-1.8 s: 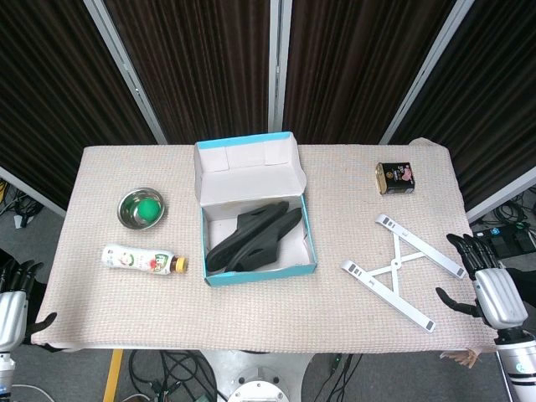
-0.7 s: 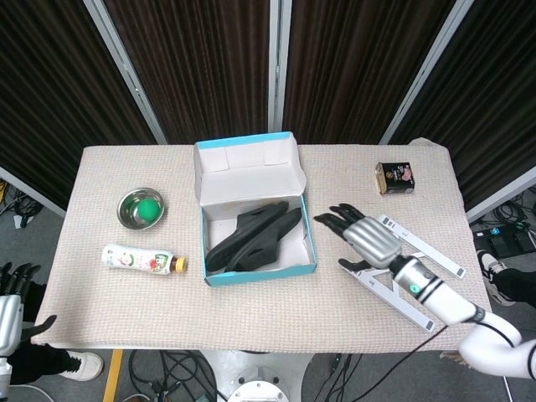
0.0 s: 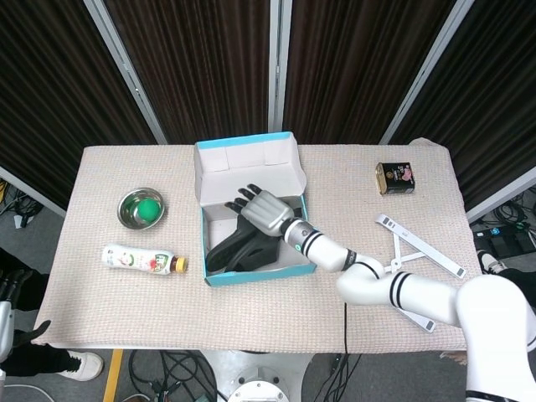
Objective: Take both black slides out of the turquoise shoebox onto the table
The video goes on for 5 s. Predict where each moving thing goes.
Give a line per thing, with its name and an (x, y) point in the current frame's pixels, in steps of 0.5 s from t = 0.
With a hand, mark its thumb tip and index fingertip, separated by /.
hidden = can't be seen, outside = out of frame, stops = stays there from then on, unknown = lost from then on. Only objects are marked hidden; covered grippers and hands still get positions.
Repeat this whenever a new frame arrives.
black slide sandal: (246, 234) (242, 234) (240, 235) (241, 235) (244, 237) (236, 224) (260, 230) (250, 209) (337, 203) (368, 199) (362, 203)
black slide sandal: (263, 243) (258, 244) (255, 246) (257, 249) (260, 250) (242, 250) (266, 255) (255, 251) stops
turquoise shoebox: (254, 209) (251, 209) (250, 210) (250, 211) (252, 212) (245, 209) (261, 218) (255, 218) stops
left hand: (49, 322)/(32, 271) (48, 323)/(30, 274) (49, 324)/(29, 276) (49, 325)/(29, 277) (49, 327)/(28, 279) (48, 323)/(30, 276) (52, 323)/(34, 276) (54, 318)/(38, 269) (66, 303)/(51, 254) (114, 275)/(111, 223) (186, 259)/(196, 209)
right hand: (245, 234)/(225, 204) (238, 239)/(220, 212) (235, 241)/(221, 218) (235, 237)/(222, 220) (237, 239)/(227, 223) (237, 225)/(224, 207) (255, 234)/(244, 216) (260, 219)/(250, 194) (346, 215)/(342, 188) (388, 209)/(385, 165) (399, 203)/(404, 147)

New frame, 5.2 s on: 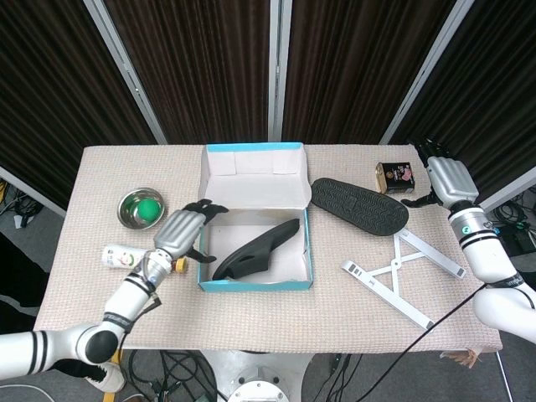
black slide sandal: (255, 251) (255, 251) (255, 251) (254, 253) (253, 253) (253, 251) (253, 248) (254, 246) (252, 230) (209, 213) (161, 225)
left hand: (215, 259)/(228, 210) (248, 270)/(273, 226) (259, 266)/(278, 231) (263, 267)/(277, 239) (264, 268)/(273, 250) (262, 268)/(269, 252) (262, 267)/(267, 250) (263, 265)/(269, 249) (250, 250)/(258, 229) (195, 232)/(199, 205) (145, 247)/(148, 210)
right hand: (402, 201)/(415, 145) (407, 204)/(413, 143) (411, 205)/(418, 144) (411, 206)/(419, 145) (411, 207)/(421, 146) (412, 205)/(422, 146) (413, 205)/(424, 145) (414, 205)/(426, 145) (416, 205)/(428, 145) (416, 206)/(429, 145) (420, 211)/(433, 150)

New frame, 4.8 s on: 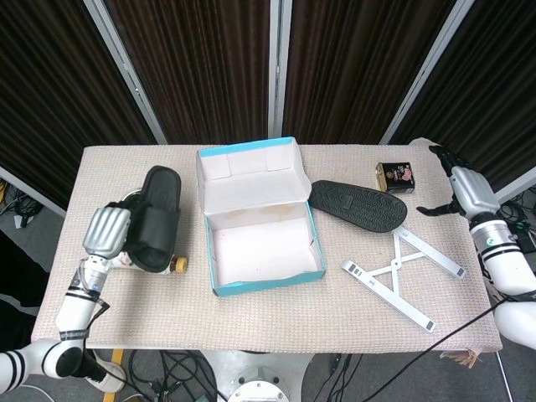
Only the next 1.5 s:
black slide sandal: (156, 219) (169, 233) (185, 232) (185, 232)
left hand: (141, 239)/(144, 207) (151, 259)/(154, 214) (126, 249)/(115, 197) (50, 301)/(30, 252)
right hand: (416, 209)/(430, 147) (425, 215)/(437, 155) (429, 234)/(437, 177) (445, 286)/(462, 230)

